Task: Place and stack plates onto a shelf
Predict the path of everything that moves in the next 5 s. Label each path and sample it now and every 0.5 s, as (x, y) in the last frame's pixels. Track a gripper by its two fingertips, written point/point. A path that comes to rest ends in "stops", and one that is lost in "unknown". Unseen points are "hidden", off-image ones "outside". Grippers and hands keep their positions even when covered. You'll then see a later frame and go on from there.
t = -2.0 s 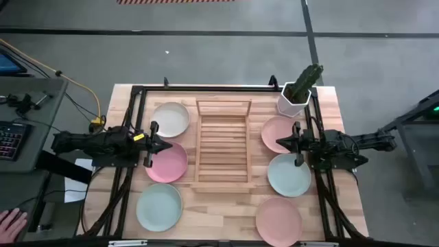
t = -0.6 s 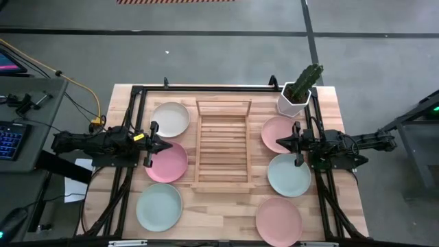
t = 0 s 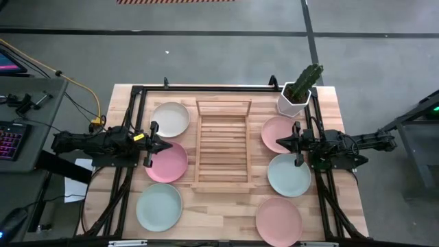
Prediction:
robot's right gripper: (276, 141)/(276, 141) (276, 141)/(276, 141) (276, 141)/(276, 141) (276, 141)/(276, 141) (276, 141)/(276, 141) (293, 114)/(293, 114) (273, 124)/(273, 124) (285, 145)/(290, 144) (286, 145)/(293, 144) (288, 151)/(292, 151) (291, 148)/(295, 149)

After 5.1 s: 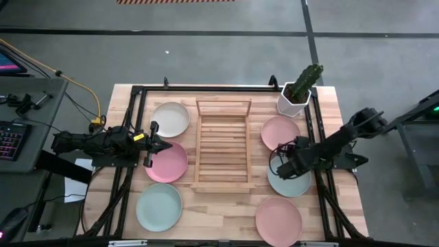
small light pink plate: (281, 134) (281, 134) (279, 135) (274, 139) (270, 138) (258, 135) (235, 136) (222, 135) stops
robot's right gripper: (292, 147)/(296, 148) (294, 144)/(298, 146) (296, 143)/(296, 143) (294, 142)/(294, 142) (289, 137)/(289, 137) (278, 127)/(278, 127) (252, 126)/(252, 126) (238, 125)/(238, 125) (238, 123)/(238, 123) stops

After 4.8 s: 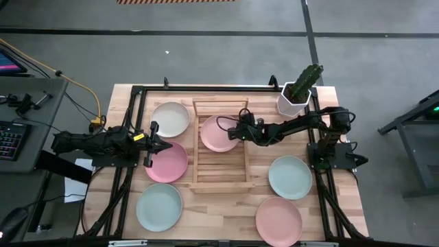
bright pink plate: (166, 162) (166, 162) (166, 162) (166, 162) (166, 162) (166, 162) (166, 162) (166, 162) (168, 164) (170, 167) (178, 156)
robot's left gripper: (173, 146)/(173, 146) (173, 146)/(173, 146) (173, 146)/(173, 146) (173, 146)/(173, 146) (172, 143)/(172, 143) (178, 135)/(180, 141) (180, 143)/(179, 151) (184, 143)/(181, 150) (184, 146)/(180, 153) (181, 150)/(181, 150) (181, 136)/(181, 136)
robot's right gripper: (237, 123)/(238, 123) (241, 124)/(247, 121) (267, 134)/(273, 131) (246, 143)/(249, 136) (245, 137)/(248, 130) stops

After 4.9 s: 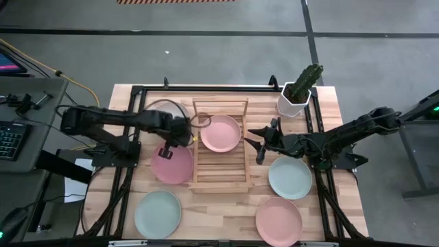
bright pink plate: (172, 163) (203, 130) (210, 131) (217, 131) stops
robot's left gripper: (180, 142)/(180, 142) (193, 110)/(193, 110) (199, 116)/(199, 116) (205, 118)/(205, 118) (206, 117)/(206, 117) (205, 116)/(207, 118) (202, 117)/(204, 122) (192, 126)/(193, 130) (184, 124)/(187, 131) (180, 125)/(183, 131) (178, 127)/(181, 132)

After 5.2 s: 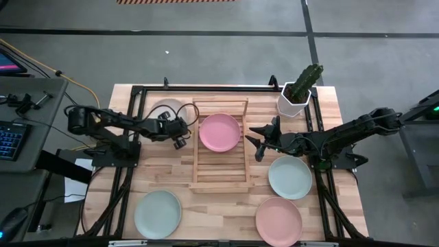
white plate: (168, 117) (184, 133) (199, 149) (219, 158) (224, 163) (224, 166) (224, 170) (225, 175) stops
robot's left gripper: (178, 127)/(179, 129) (175, 131)/(175, 131) (189, 163)/(189, 163) (205, 173)/(205, 173) (208, 178)/(208, 178) (209, 180)/(209, 180) (210, 180)/(208, 182) (211, 178)/(206, 184) (205, 165)/(202, 172) (197, 140)/(198, 149) (193, 116)/(194, 118)

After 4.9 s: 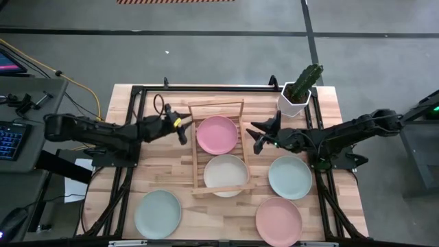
robot's left gripper: (192, 116)/(195, 120) (191, 109)/(192, 109) (188, 95)/(188, 95) (192, 90)/(192, 90) (196, 117)/(196, 117) (196, 121)/(196, 121) stops
robot's right gripper: (247, 129)/(251, 124) (247, 129)/(251, 124) (246, 134)/(249, 129) (241, 157)/(242, 151) (238, 155)/(238, 154) (235, 160)/(235, 160) (236, 159)/(236, 159) (231, 150)/(231, 150) (252, 157)/(252, 157) (246, 164)/(246, 164) (243, 161)/(243, 161)

